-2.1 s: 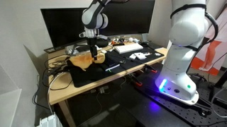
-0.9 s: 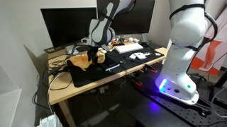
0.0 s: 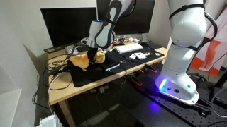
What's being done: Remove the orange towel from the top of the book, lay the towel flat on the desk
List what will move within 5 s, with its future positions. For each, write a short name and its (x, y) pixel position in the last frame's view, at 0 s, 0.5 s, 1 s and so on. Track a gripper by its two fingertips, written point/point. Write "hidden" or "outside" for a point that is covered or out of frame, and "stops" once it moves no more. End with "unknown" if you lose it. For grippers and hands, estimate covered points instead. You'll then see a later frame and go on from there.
gripper: (90, 64)/(90, 64) (90, 66)/(90, 66) (85, 70)/(85, 70) (82, 72)/(82, 72) (81, 72)/(81, 72) (82, 70)/(82, 71) (84, 66)/(84, 72) (84, 58)/(83, 66) (82, 54)/(80, 61) (83, 49)/(80, 56) (88, 49)/(84, 55)

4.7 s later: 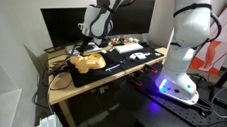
gripper: (84, 49)/(81, 55) (90, 50)/(86, 55) (92, 51)/(88, 55) (94, 54)/(91, 58) (92, 56)/(91, 58) (92, 56)/(91, 57) (93, 52)/(93, 52) (96, 49)/(96, 49) (97, 50)/(97, 50) (98, 52)/(98, 52) (98, 51)/(95, 52)

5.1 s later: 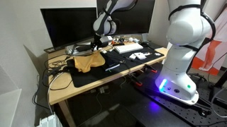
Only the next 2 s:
gripper: (97, 49)/(93, 51) (93, 47)/(87, 49) (91, 49)/(84, 50) (95, 50)/(88, 52) (100, 52)/(94, 55)

